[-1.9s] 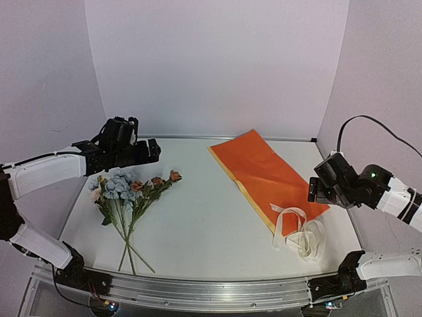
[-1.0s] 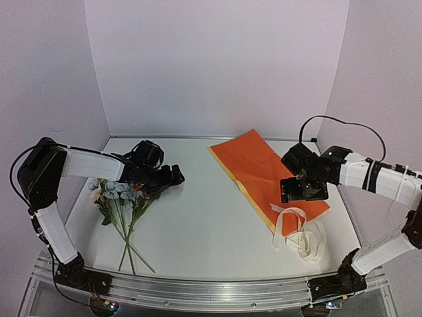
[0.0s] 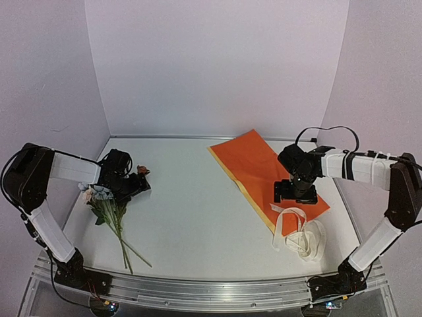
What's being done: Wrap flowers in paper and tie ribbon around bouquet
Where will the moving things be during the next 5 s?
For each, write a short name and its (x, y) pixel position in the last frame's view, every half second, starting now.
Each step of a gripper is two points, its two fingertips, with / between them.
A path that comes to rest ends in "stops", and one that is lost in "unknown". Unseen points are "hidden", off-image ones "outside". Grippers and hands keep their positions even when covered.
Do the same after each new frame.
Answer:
orange and yellow wrapping paper: (266, 181) (266, 181) (266, 181) (266, 181) (266, 181) (253, 186) (239, 192) (227, 198) (225, 201) (220, 196) (211, 188)
cream ribbon: (303, 236) (303, 236) (303, 238) (303, 238) (303, 239) (309, 240) (315, 242) (320, 243) stops
left gripper: (142, 192)/(151, 188) (138, 182)/(147, 179) (180, 172)/(199, 162) (205, 178)/(219, 169) (229, 186)/(237, 178) (217, 185)/(223, 179) (202, 184)/(206, 180) (189, 183)/(191, 180) (193, 167)/(195, 164) (196, 150)/(198, 147) (194, 147)/(196, 144)
right gripper: (276, 202)/(288, 200) (287, 220)/(302, 219) (292, 226)/(306, 229) (295, 228)/(305, 230) (297, 230)/(304, 232) (304, 229)/(311, 231) (311, 228)/(318, 230) (314, 226)/(321, 228) (264, 204)/(272, 206) (224, 191)/(233, 195) (225, 188)/(236, 195)

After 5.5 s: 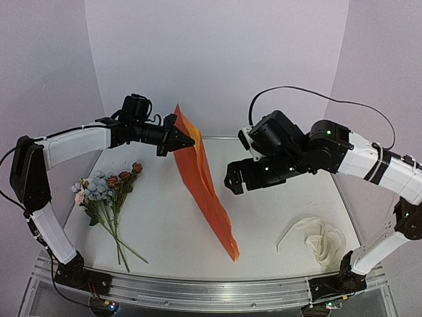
orange and yellow wrapping paper: (203, 180) (204, 182) (214, 187) (223, 191) (222, 194) (217, 184) (213, 186) (212, 186) (211, 181) (214, 189) (219, 192)
left gripper: (193, 145)/(195, 141) (191, 150)/(193, 147) (183, 158)/(184, 154) (169, 163)/(171, 161) (167, 161)/(169, 158) (169, 151)/(171, 149) (175, 152)/(177, 149) (179, 152)/(180, 149) (179, 145)/(181, 143) (178, 143)/(181, 140) (164, 145)/(171, 138)
right gripper: (226, 185)/(238, 194) (218, 197)/(230, 204) (245, 207)/(249, 210) (272, 223)/(275, 225) (276, 228)/(279, 230) (260, 230)/(263, 233) (227, 232)/(231, 235) (208, 229)/(213, 234) (209, 218)/(222, 229) (227, 203)/(241, 213) (233, 213)/(241, 221)

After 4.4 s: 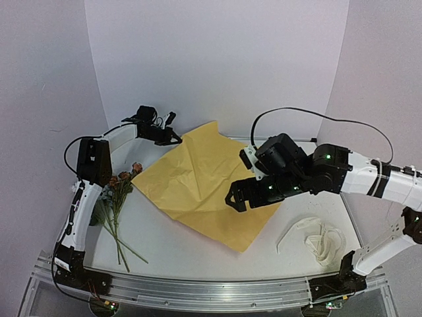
orange and yellow wrapping paper: (213, 188) (218, 191) (223, 194) (224, 195) (224, 195) (224, 195) (224, 195) (217, 197) (214, 198) stops
left gripper: (181, 143)/(183, 140) (167, 145)/(173, 138) (152, 147)/(164, 136) (150, 165)/(161, 152) (153, 192)/(162, 178) (158, 212)/(164, 198) (161, 212)/(164, 205) (152, 206)/(154, 203) (129, 209)/(138, 198) (105, 219)/(123, 199) (95, 230)/(119, 205)
right gripper: (226, 201)/(241, 211) (232, 211)/(241, 219) (237, 220)/(242, 227) (238, 221)/(241, 228) (236, 217)/(240, 225) (237, 214)/(241, 222) (242, 209)/(245, 216) (244, 210)/(247, 217) (243, 210)/(246, 217) (240, 208)/(243, 215) (237, 206)/(240, 213)

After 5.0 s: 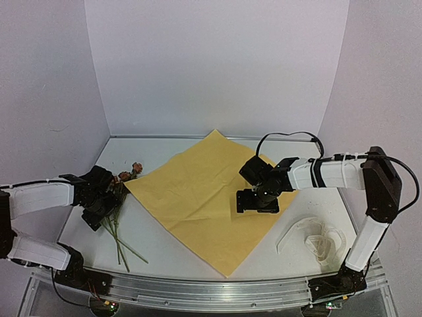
artificial flower bouquet: (107, 201) (109, 201) (109, 200) (106, 191) (103, 175) (139, 138) (192, 133) (215, 142) (222, 149) (225, 153) (228, 156)
left gripper: (95, 230)/(119, 205) (99, 231)/(125, 208) (100, 228)/(124, 210) (102, 216)/(118, 205) (104, 199)/(110, 195) (133, 163)/(139, 160) (183, 156)/(189, 153) (207, 163)/(212, 160) (214, 170)/(220, 168) (213, 172)/(223, 169) (213, 173)/(225, 170)
right gripper: (237, 206)/(240, 213) (236, 207)/(239, 213) (235, 208)/(238, 214) (236, 211)/(238, 218) (237, 216)/(239, 223) (241, 211)/(243, 218) (264, 202)/(266, 209) (275, 201)/(277, 208) (275, 205)/(278, 211) (272, 205)/(274, 212) (268, 205)/(270, 212)

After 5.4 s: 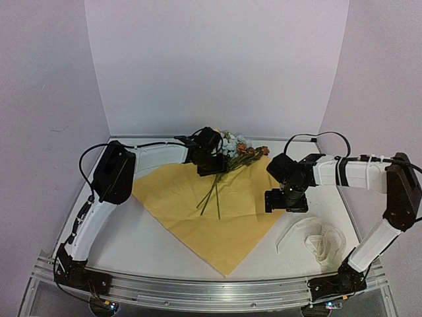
artificial flower bouquet: (230, 158) (231, 158) (231, 158) (228, 159) (223, 159) (221, 159) (222, 160) stops
orange and yellow wrapping paper: (214, 197) (214, 197) (214, 196) (213, 195) (211, 197) (209, 201) (208, 203) stops
left gripper: (212, 174)/(228, 171) (212, 177)/(226, 176) (211, 181)/(225, 180) (208, 182)/(221, 182) (206, 184)/(216, 183) (208, 187)/(215, 184) (210, 190)/(217, 186) (209, 190)/(218, 186) (199, 191)/(212, 184) (173, 193)/(190, 183) (162, 193)/(179, 182)
right gripper: (266, 205)/(268, 213) (263, 204)/(270, 213) (261, 203)/(273, 213) (261, 206)/(269, 211) (260, 212)/(263, 215) (258, 216)/(261, 219) (260, 220)/(265, 225) (268, 227)/(275, 234) (265, 232)/(272, 240) (248, 257)/(264, 272) (233, 262)/(244, 275)

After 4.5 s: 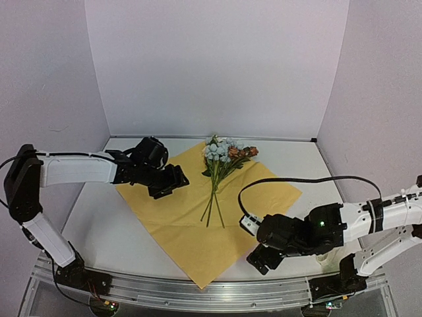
orange and yellow wrapping paper: (205, 205) (205, 205) (205, 205) (205, 205) (206, 203) (207, 196) (207, 193) stops
left gripper: (171, 193)/(189, 183) (161, 193)/(178, 182) (151, 194)/(167, 182) (142, 194)/(159, 181) (142, 193)/(158, 181) (144, 189)/(158, 178) (157, 190)/(168, 184) (169, 204)/(177, 201) (171, 214)/(177, 212) (170, 216)/(174, 214) (169, 216)/(173, 214)
right gripper: (247, 259)/(263, 274) (232, 262)/(243, 275) (216, 265)/(223, 275) (205, 265)/(208, 272) (211, 251)/(214, 254) (211, 222)/(214, 225) (206, 202)/(210, 204) (203, 195)/(207, 198) (205, 190)/(215, 197) (217, 199)/(226, 207) (222, 218)/(226, 222)

